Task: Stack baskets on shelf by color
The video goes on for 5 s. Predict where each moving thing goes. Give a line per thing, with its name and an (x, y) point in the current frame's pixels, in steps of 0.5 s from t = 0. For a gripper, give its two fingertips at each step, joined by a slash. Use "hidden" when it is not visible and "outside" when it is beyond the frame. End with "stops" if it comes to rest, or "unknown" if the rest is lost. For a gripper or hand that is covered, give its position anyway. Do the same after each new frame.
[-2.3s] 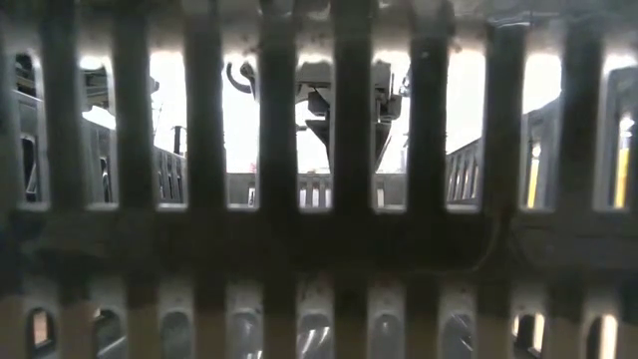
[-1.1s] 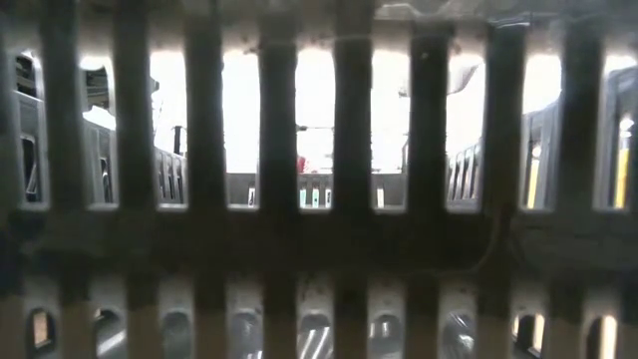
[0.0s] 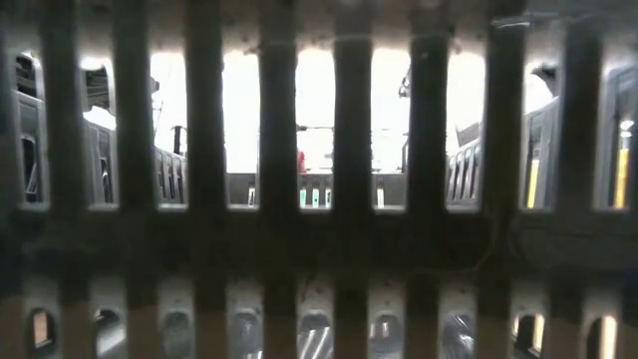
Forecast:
left gripper: (135, 160)/(120, 160) (135, 160)/(120, 160) (135, 160)/(120, 160) (135, 160)/(120, 160) (135, 160)/(120, 160) (131, 146)/(98, 144) (125, 125)/(65, 120) outside outside outside (62, 111)/(23, 100)
right gripper: (503, 125)/(516, 125) (503, 130)/(520, 130) (493, 125)/(543, 120) (503, 100)/(548, 105) outside outside outside outside outside outside outside

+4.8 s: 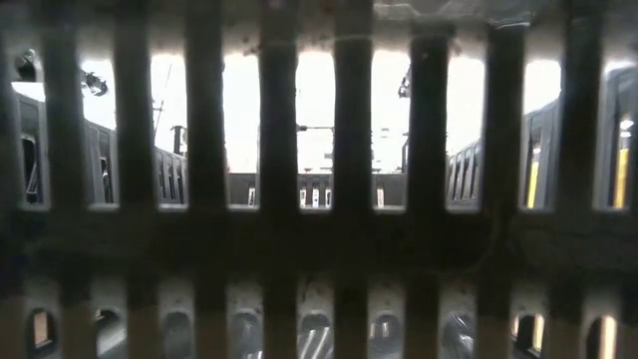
translucent gray basket: hidden hidden hidden hidden (73, 82) (184, 88) (212, 95) (239, 90) (245, 81) (246, 85) (249, 87)
left gripper: (60, 95)/(25, 80) (65, 135)/(20, 130) (55, 150)/(40, 150) (41, 104)/(27, 104) (54, 54)/(43, 54) (140, 65)/(130, 65) (172, 72)/(162, 74) (196, 66)/(186, 68) (200, 57)/(190, 59) stops
right gripper: outside outside outside outside outside outside outside outside outside (302, 66)/(339, 70) (300, 63)/(321, 64)

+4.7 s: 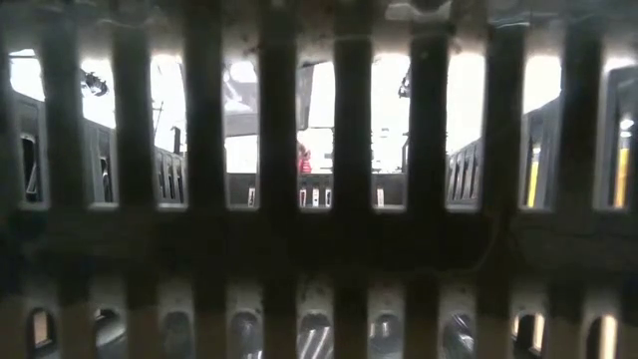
translucent gray basket: (249, 90) (249, 85) (287, 94) (397, 108) (472, 99) (496, 97) (501, 110) (493, 136) (494, 153) (494, 164) (494, 166)
right gripper: (302, 66)/(339, 70) (299, 62)/(309, 60) (297, 70)/(307, 64) (395, 78)/(407, 75) (454, 83)/(469, 79) (482, 91)/(497, 87) (500, 100)/(512, 98) (500, 121)/(512, 119) (500, 137)/(514, 136) (495, 146)/(516, 146) (488, 150)/(515, 150)

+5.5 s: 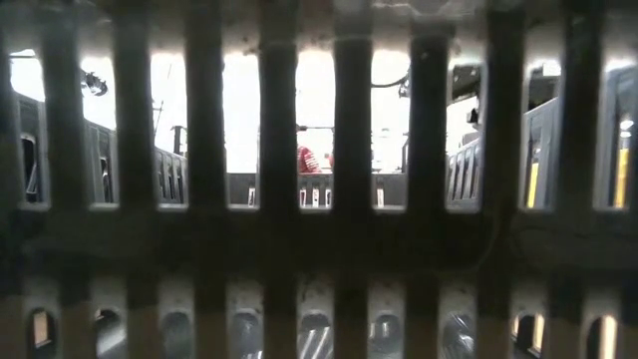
translucent gray basket: hidden hidden hidden (493, 122) (469, 94) (415, 84) (372, 84) (370, 124) (368, 164) stops
translucent gray basket: (494, 168) (494, 168) (494, 168) (493, 118) (469, 90) (415, 80) (372, 81) (370, 121) (368, 161) stops
right gripper: (480, 155)/(513, 155) (482, 157)/(505, 157) (483, 160)/(496, 160) (482, 107)/(495, 107) (464, 65)/(477, 65) (405, 59)/(418, 59) (358, 64)/(370, 64) (352, 108)/(364, 108) (347, 152)/(359, 152) (344, 154)/(363, 154) (340, 129)/(370, 127)

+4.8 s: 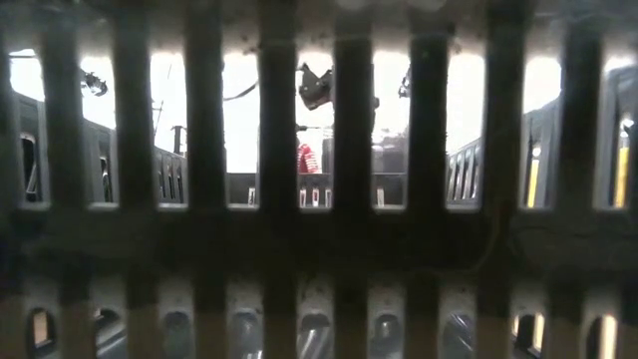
right gripper: (339, 155)/(369, 155) (341, 90)/(371, 85) outside outside outside outside outside outside outside outside outside

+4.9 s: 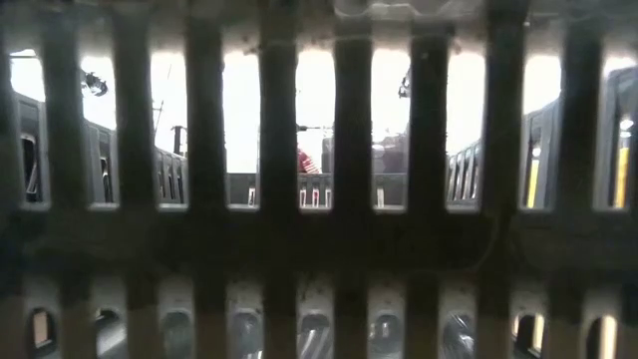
black slotted basket: (30, 179) (30, 179) (30, 179) (38, 170) (85, 110) (140, 90) (150, 115) (160, 132) (167, 153) (169, 179) (169, 199)
left gripper: outside outside outside outside (25, 65)/(12, 68) (65, 55)/(52, 58) (72, 76)/(59, 79) (84, 91)/(71, 94) (105, 103)/(90, 101) outside outside

